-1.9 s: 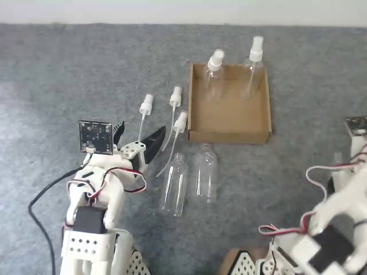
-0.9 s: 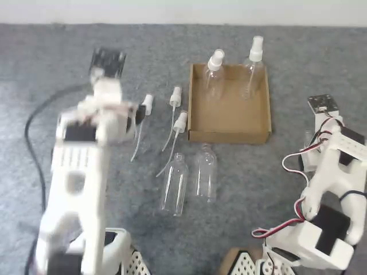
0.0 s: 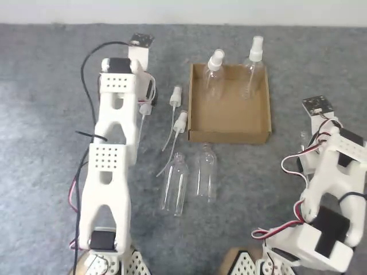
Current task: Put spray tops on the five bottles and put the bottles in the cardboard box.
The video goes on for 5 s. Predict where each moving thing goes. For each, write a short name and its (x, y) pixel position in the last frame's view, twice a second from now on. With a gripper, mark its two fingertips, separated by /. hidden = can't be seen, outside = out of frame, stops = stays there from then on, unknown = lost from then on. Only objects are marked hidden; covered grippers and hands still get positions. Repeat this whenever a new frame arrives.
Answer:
white spray top with tube: (142, 124) (140, 124) (138, 141) (135, 157) (133, 171) (133, 171) (133, 171) (134, 171) (133, 171) (118, 149) (106, 122)
left gripper: (131, 99)/(155, 101) (139, 101)/(150, 103) (138, 117)/(149, 119) (137, 133)/(148, 136) (137, 146)/(147, 149) (137, 147)/(148, 149) (137, 147)/(148, 150) (138, 147)/(149, 150) (136, 146)/(147, 149) (113, 113)/(124, 112) (79, 91)/(93, 85)
right gripper: (299, 163)/(321, 158) (300, 163)/(322, 158) (301, 166)/(324, 161) (303, 168)/(326, 163) (304, 170)/(327, 165) (302, 168)/(325, 163) (301, 165)/(324, 161) (301, 163)/(324, 159) (303, 145)/(326, 140) (209, 151)/(231, 139) (162, 181)/(179, 161)

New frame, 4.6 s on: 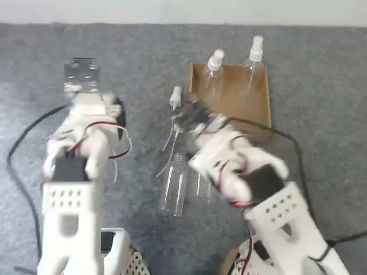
clear plastic bottle: hidden hidden hidden (175, 178) (180, 170) (184, 165) (184, 162) (186, 154) (191, 148) (191, 144) (210, 116)
clear plastic bottle: (206, 173) (208, 172) (236, 171) (236, 171) (236, 171) (236, 171) (236, 171) (236, 171) (236, 171) (236, 171) hidden
white spray top with tube: (114, 143) (104, 117) (110, 125) (128, 132) (154, 140) (167, 144) (167, 142) (170, 135) (177, 128) (182, 125) (204, 94)
left gripper: (107, 104)/(119, 103) (72, 88)/(86, 80) (81, 100)/(95, 92) (104, 105)/(119, 98) (134, 111)/(150, 109) (149, 116)/(165, 115) (148, 115)/(165, 113) (151, 114)/(169, 112) (156, 118)/(177, 117) (136, 119)/(160, 119) (137, 116)/(160, 118)
right gripper: (186, 154)/(206, 139) (157, 188)/(172, 166) (151, 183)/(167, 162) (150, 179)/(168, 158) (155, 173)/(174, 147) (160, 168)/(179, 139) (159, 162)/(178, 133) (163, 154)/(179, 125) (169, 148)/(185, 120) (169, 137)/(192, 118) (186, 104)/(216, 89)

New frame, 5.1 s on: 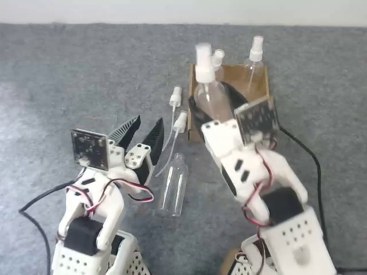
clear plastic bottle: (215, 109) (195, 107) (181, 116) (178, 132) hidden hidden hidden hidden hidden hidden hidden
white spray top with tube: (209, 86) (188, 86) (176, 96) (185, 120) (231, 93) (258, 78) (255, 81) (254, 83) (255, 85) (255, 85) hidden
left gripper: (139, 115)/(162, 117) (158, 123)/(185, 140) (165, 127)/(196, 152) (162, 124)/(195, 149) (161, 122)/(197, 142) (161, 121)/(199, 138) stops
right gripper: (190, 96)/(221, 82) (173, 98)/(203, 85) (161, 109)/(191, 94) (162, 124)/(194, 111) (212, 97)/(241, 91) (241, 82)/(268, 80) (238, 83)/(265, 81) (239, 83)/(265, 82) (239, 83)/(265, 83) stops

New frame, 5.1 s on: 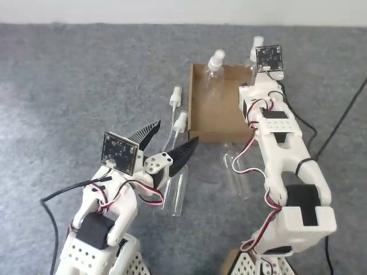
clear plastic bottle: (236, 171) (236, 171) (236, 171) (236, 171) (236, 171) (236, 171) (236, 171) hidden hidden hidden (269, 177)
left gripper: (161, 120)/(199, 136) (161, 120)/(199, 136) (161, 120)/(199, 136) (161, 120)/(199, 136) (161, 120)/(199, 136) (159, 120)/(197, 135) (135, 125)/(175, 135) (101, 136)/(141, 138) (104, 142)/(143, 145) (104, 141)/(143, 145) (106, 137)/(145, 141)
right gripper: (242, 85)/(268, 84) (241, 85)/(278, 82) (241, 85)/(279, 82) (240, 84)/(283, 81) (241, 72)/(288, 69) (247, 89)/(296, 85) (225, 147)/(270, 134) (212, 177)/(251, 159) (216, 180)/(250, 165) (230, 179)/(252, 170) (260, 183)/(281, 173)

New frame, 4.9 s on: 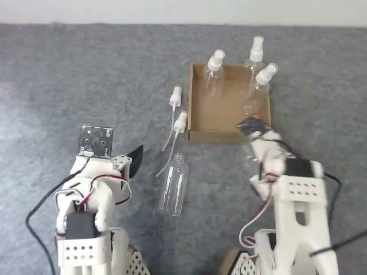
clear plastic bottle: (255, 99) (255, 99) (255, 99) (255, 99) (255, 99) (249, 100) (221, 110) (196, 120) (196, 125) (207, 126) (227, 125)
clear plastic bottle: (265, 175) (285, 188) (288, 189) stops
white spray top with tube: (260, 85) (260, 85) (260, 85) (260, 85) (260, 85) (252, 87) (213, 95) (183, 109) (184, 116) (195, 117) (214, 115)
white spray top with tube: (173, 116) (173, 116) (173, 116) (173, 116) (173, 116) (173, 116) hidden hidden hidden (136, 109) (137, 109)
white spray top with tube: (174, 142) (174, 142) (174, 142) (174, 142) (174, 142) (174, 142) hidden (123, 133) (124, 134) (125, 135) hidden
cardboard box: (230, 104) (230, 104) (230, 104) (230, 104) (230, 104) (225, 105) (206, 109) (189, 111) (190, 111) (199, 112) (216, 112)
clear bottle with spray top: (214, 77) (214, 77) (214, 77) (214, 77) (214, 77) (210, 76) (192, 71) (174, 68) (173, 68) (180, 71) (192, 75)
clear bottle with spray top: (253, 69) (253, 69) (253, 69) (253, 69) (253, 69) (247, 70) (219, 78) (201, 85) (202, 86) (210, 85) (229, 83)
left gripper: (104, 140)/(143, 144) (114, 122)/(153, 129) (139, 107)/(174, 115) (157, 96)/(188, 104) (159, 83)/(190, 90) (161, 83)/(190, 89) (152, 87)/(175, 93) (142, 91)/(161, 95) (144, 94)/(161, 96) (155, 97)/(170, 99) (172, 100)/(189, 104)
right gripper: (256, 180)/(278, 171) (275, 192)/(297, 184) (278, 193)/(299, 185) stops

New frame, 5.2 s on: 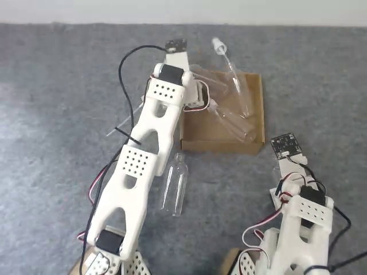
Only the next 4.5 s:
clear plastic bottle: (288, 186) (288, 186) (288, 186) (313, 150) (306, 158) hidden hidden (302, 163) stops
left gripper: (179, 101)/(197, 106) (167, 96)/(197, 103) (143, 70)/(185, 74) (87, 106)/(133, 108) (96, 138)/(137, 141) (101, 154)/(140, 156) (104, 159)/(141, 163) (107, 166)/(142, 172) stops
right gripper: (278, 191)/(299, 182) (278, 191)/(299, 182) (278, 191)/(299, 182) (300, 163)/(324, 156) (294, 168)/(319, 159) (289, 145)/(320, 133) (268, 100)/(303, 82) (235, 68)/(269, 49) (227, 64)/(259, 45) (226, 68)/(257, 49)

